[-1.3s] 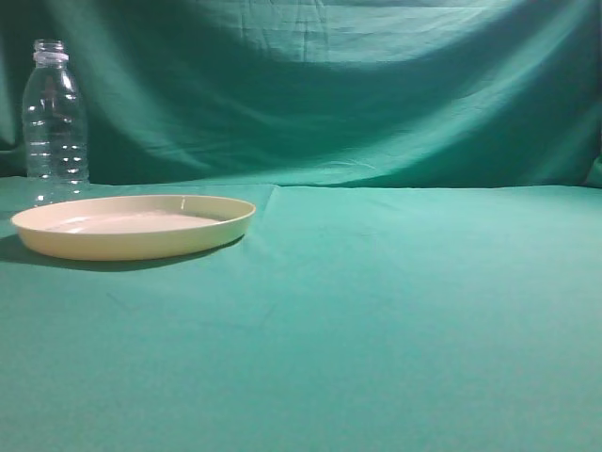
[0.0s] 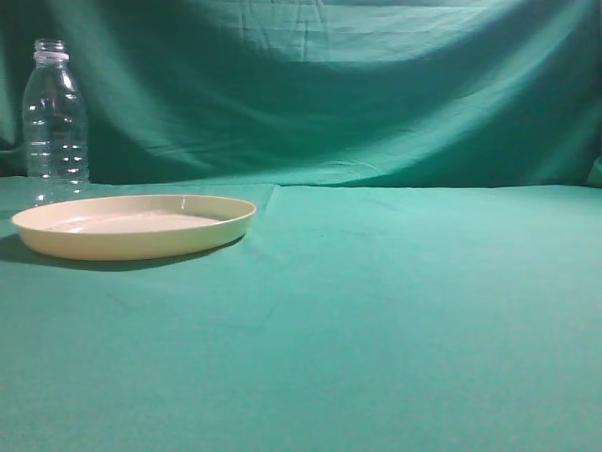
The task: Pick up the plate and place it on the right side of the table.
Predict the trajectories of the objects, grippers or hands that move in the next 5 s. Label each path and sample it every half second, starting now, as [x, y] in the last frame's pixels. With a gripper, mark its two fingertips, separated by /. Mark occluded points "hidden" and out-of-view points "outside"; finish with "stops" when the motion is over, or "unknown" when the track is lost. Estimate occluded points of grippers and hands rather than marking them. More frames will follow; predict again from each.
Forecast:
cream round plate: [134, 227] [134, 227] [134, 227] [134, 227] [134, 227] [134, 227] [133, 227] [198, 207] [369, 181] [510, 202] [549, 230]
black robot gripper: outside outside outside outside [231, 135]/[260, 137] [218, 192]/[277, 191] [233, 221]/[268, 217] [290, 179]/[299, 176] [441, 136]/[448, 134] outside outside

